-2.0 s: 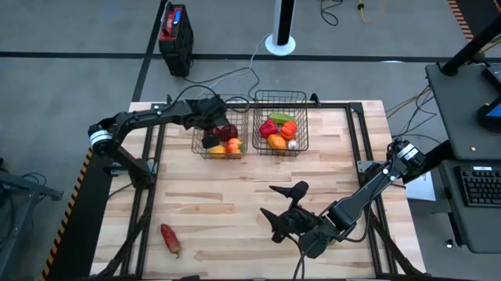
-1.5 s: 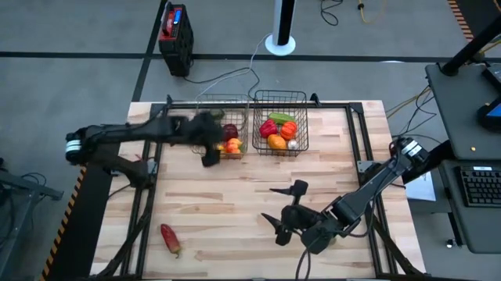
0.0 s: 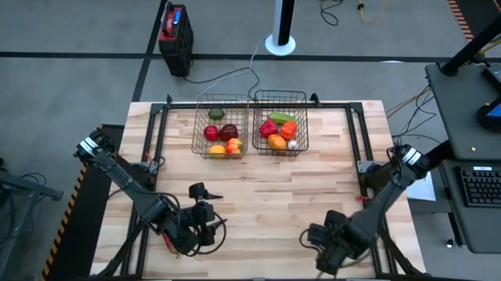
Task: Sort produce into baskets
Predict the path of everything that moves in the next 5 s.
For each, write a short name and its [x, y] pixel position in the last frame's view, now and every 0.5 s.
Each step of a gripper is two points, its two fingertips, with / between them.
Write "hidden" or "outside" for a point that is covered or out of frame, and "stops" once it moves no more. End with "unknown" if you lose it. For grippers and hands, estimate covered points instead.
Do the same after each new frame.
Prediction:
green lime: hidden hidden hidden hidden hidden hidden [263, 224] [245, 197] [236, 155] [232, 138] [235, 145]
robot's left gripper: [223, 198]/[227, 218] [223, 202]/[226, 223] [223, 202]/[226, 222] [223, 200]/[227, 220] [223, 199]/[227, 220] [223, 199]/[228, 219] [224, 200]/[229, 221] [205, 198]/[211, 219] [183, 212]/[186, 233] [172, 213]/[175, 232] [170, 216]/[174, 235]
robot's right gripper: [320, 255]/[325, 235] [328, 251]/[334, 232] [328, 251]/[333, 232] [326, 248]/[332, 229] [326, 246]/[328, 236] [304, 244]/[306, 233] [274, 238]/[274, 226] [242, 204]/[242, 192] [233, 150]/[237, 141] [228, 142]/[232, 134] [228, 142]/[234, 131]

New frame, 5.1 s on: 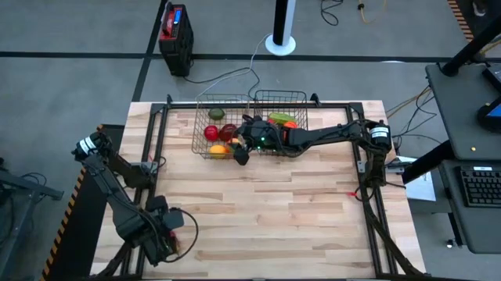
red chili pepper: [170, 240] [171, 241] [172, 242] hidden hidden hidden [200, 219] [215, 226] [230, 233] [233, 226] [236, 225]
robot's left gripper: [170, 216]/[174, 235] [173, 221]/[177, 240] [171, 235]/[173, 254] [171, 239]/[163, 259] [174, 234]/[167, 251] [182, 236]/[181, 243] [203, 217]/[204, 225] [208, 204]/[212, 212] [233, 231]/[233, 239] [235, 224]/[234, 233] [238, 222]/[238, 231]
robot's right gripper: [228, 143]/[235, 132] [229, 150]/[235, 138] [233, 179]/[236, 164] [234, 187]/[236, 172] [235, 189]/[238, 174] [244, 199]/[244, 184] [248, 214]/[247, 197] [245, 223]/[244, 205] [239, 229]/[238, 210] stops

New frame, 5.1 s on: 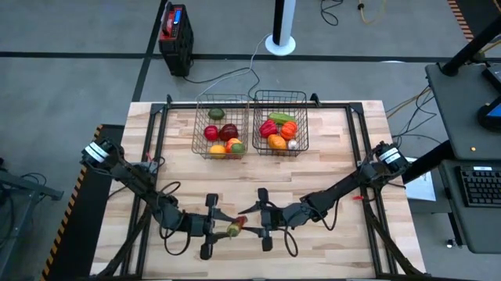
red chili pepper: [236, 226] [236, 222] [240, 210] [255, 166] [273, 126] [275, 123] [277, 124] [279, 125] stops
robot's left gripper: [239, 224]/[238, 233] [240, 213]/[240, 229] [234, 207]/[237, 226] [229, 202]/[234, 220] [229, 201]/[234, 219] [229, 201]/[234, 219] [230, 201]/[235, 219] [244, 190]/[246, 209] [214, 153]/[217, 170] [194, 147]/[196, 163] [195, 150]/[198, 166]
robot's right gripper: [238, 226]/[238, 214] [238, 223]/[238, 217] [239, 221]/[239, 215] [259, 164]/[262, 160] [278, 124]/[282, 122] [279, 121]/[284, 118] [265, 137]/[271, 131] [256, 168]/[259, 160] [258, 162]/[259, 156] [286, 156]/[286, 152] [311, 154]/[311, 151]

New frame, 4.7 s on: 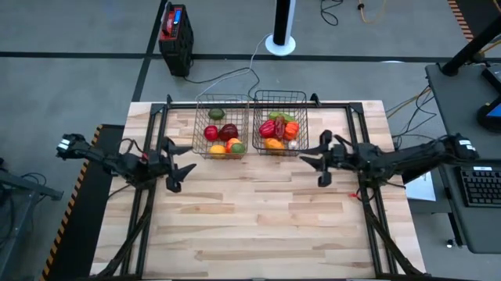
robot's left gripper: [193, 149]/[196, 164] [195, 151]/[198, 166] [197, 152]/[199, 167] [197, 153]/[200, 168] [199, 154]/[201, 169] [199, 155]/[202, 170] stops
robot's right gripper: [298, 155]/[299, 151] [315, 153]/[315, 150] [324, 149]/[324, 146] [323, 156]/[323, 153] [313, 159]/[313, 157] stops

